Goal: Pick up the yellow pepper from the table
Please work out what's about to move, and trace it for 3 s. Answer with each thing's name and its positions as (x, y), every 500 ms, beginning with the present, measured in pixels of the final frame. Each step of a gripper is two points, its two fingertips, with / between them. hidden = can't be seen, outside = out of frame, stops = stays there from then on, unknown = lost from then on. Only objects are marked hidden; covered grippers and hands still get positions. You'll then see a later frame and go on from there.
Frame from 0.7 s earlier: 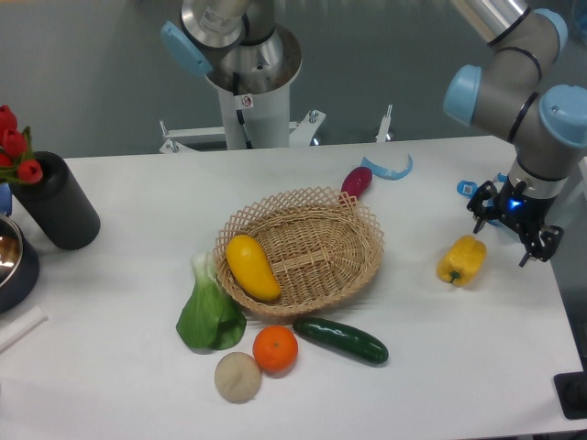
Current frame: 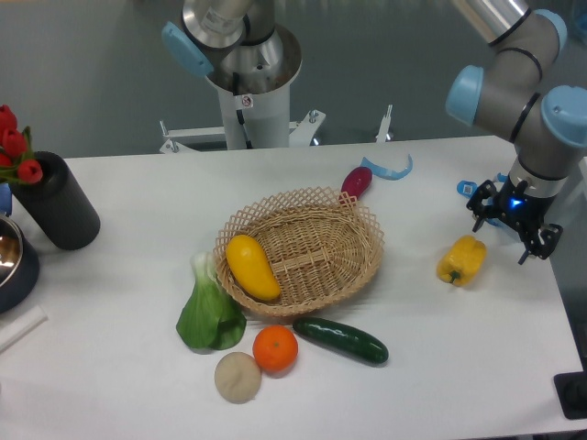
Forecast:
yellow bell pepper: (461, 260) (461, 260) (461, 260) (466, 261) (471, 262) (480, 270) (486, 276)
gripper: (522, 261)/(479, 231) (510, 258)/(468, 230) (498, 263)/(457, 236) (486, 267)/(453, 246) (486, 261)/(471, 252) (495, 276)/(479, 266) (502, 279)/(486, 268)

